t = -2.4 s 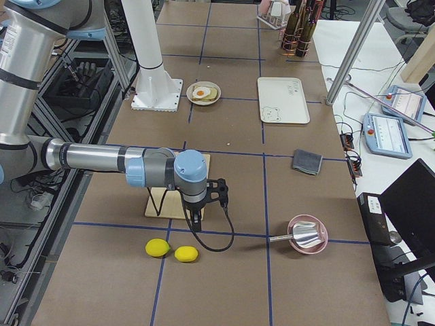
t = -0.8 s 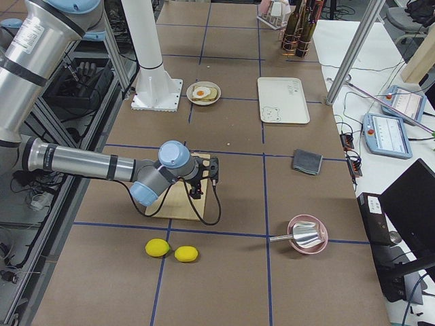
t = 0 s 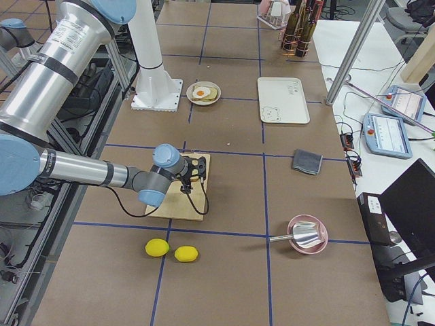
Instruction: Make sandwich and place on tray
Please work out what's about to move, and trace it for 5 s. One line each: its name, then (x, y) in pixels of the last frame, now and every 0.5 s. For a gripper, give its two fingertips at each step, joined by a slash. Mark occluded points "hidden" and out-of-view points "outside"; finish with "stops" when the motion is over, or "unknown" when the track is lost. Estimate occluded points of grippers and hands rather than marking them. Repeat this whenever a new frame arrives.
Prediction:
top bread slice: (190, 173) (190, 173) (190, 172) (190, 168) (197, 141) (204, 112) (205, 102) (205, 92) stops
left gripper: (188, 191)/(190, 179) (187, 188)/(189, 176) (185, 184)/(187, 173) (185, 178)/(186, 170) (192, 151)/(193, 144) (199, 122)/(200, 115) (201, 110)/(202, 104) (203, 99)/(203, 93) (203, 95)/(204, 88) (209, 103)/(210, 95) (226, 134)/(226, 129)

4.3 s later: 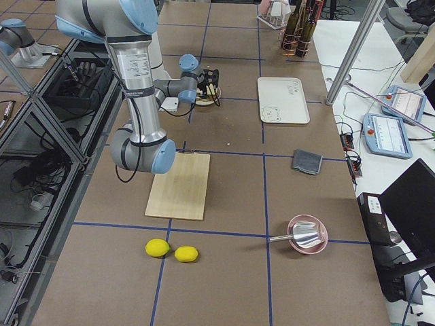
top bread slice: (205, 89) (205, 89) (205, 89) (205, 89) (205, 89) (205, 89) (205, 89) (204, 89) (207, 89) (236, 87) (264, 85)
white plate with bread and fried egg: (203, 93) (203, 93) (203, 93) (203, 93) (203, 93) (203, 93) (203, 93) (203, 94) (207, 94) (235, 92) (263, 89)
left gripper: (203, 94)/(205, 85) (221, 125)/(221, 119) (238, 156)/(238, 153) (230, 190)/(230, 187) (219, 214)/(219, 211) (216, 218)/(216, 215) (213, 222)/(213, 219) (213, 223)/(213, 221) (213, 224)/(213, 222) stops
right gripper: outside outside outside outside (234, 43)/(239, 39) (221, 61)/(224, 58) (208, 80)/(209, 76) (205, 83)/(205, 80) (207, 83)/(208, 80) (235, 80)/(236, 78) (263, 78)/(264, 75)

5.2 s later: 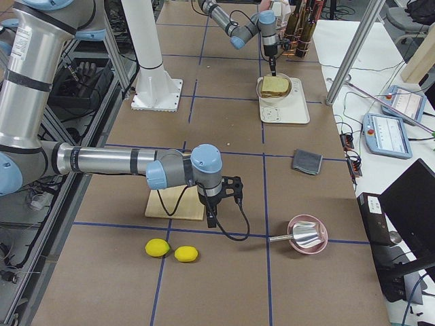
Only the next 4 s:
left gripper: (211, 228)/(211, 225) (211, 228)/(211, 225) (211, 228)/(211, 225) (211, 228)/(211, 225) (210, 228)/(210, 225) (205, 227)/(205, 224) (199, 228)/(199, 225) (193, 232)/(193, 230) (191, 233)/(191, 231)
right gripper: (274, 77)/(275, 74) (275, 74)/(277, 70) (277, 72)/(279, 66) outside outside outside outside outside outside

